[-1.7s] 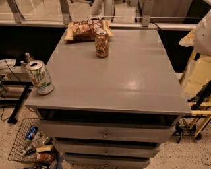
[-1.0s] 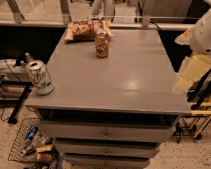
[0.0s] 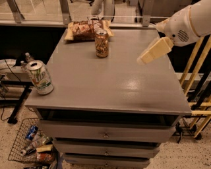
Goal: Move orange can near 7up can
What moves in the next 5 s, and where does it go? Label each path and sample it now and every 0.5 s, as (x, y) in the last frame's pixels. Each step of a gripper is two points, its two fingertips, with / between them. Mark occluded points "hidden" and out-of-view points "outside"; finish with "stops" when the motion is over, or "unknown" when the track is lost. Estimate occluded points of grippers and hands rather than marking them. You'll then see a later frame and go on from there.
robot gripper: (139, 62)/(155, 26) (134, 64)/(148, 28) (129, 65)/(140, 30) (117, 68)/(131, 34) (104, 66)/(120, 35) (94, 61)/(108, 35) (87, 58)/(101, 34) (87, 54)/(100, 32) (87, 51)/(99, 31) (91, 46)/(98, 35) (92, 42)/(96, 36)

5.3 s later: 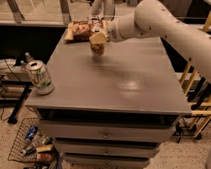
orange can: (97, 41) (92, 34) (89, 37) (88, 42) (83, 48) (76, 55) (69, 60) (61, 65) (56, 69) (58, 72) (58, 72)
robot gripper: (91, 40)/(94, 34) (87, 35)/(90, 28) (85, 39)/(86, 30) (85, 45)/(84, 34) (80, 50)/(79, 40) (73, 58)/(71, 47) (66, 63)/(64, 52) (59, 67)/(56, 56) (53, 71)/(51, 59) (56, 74)/(53, 61) (56, 75)/(54, 62)

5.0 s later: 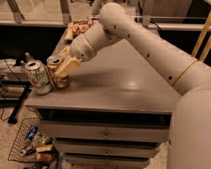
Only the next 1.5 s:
robot gripper: (56, 75)/(54, 62) (57, 75)/(55, 62) (59, 79)/(55, 62) (66, 84)/(59, 55)

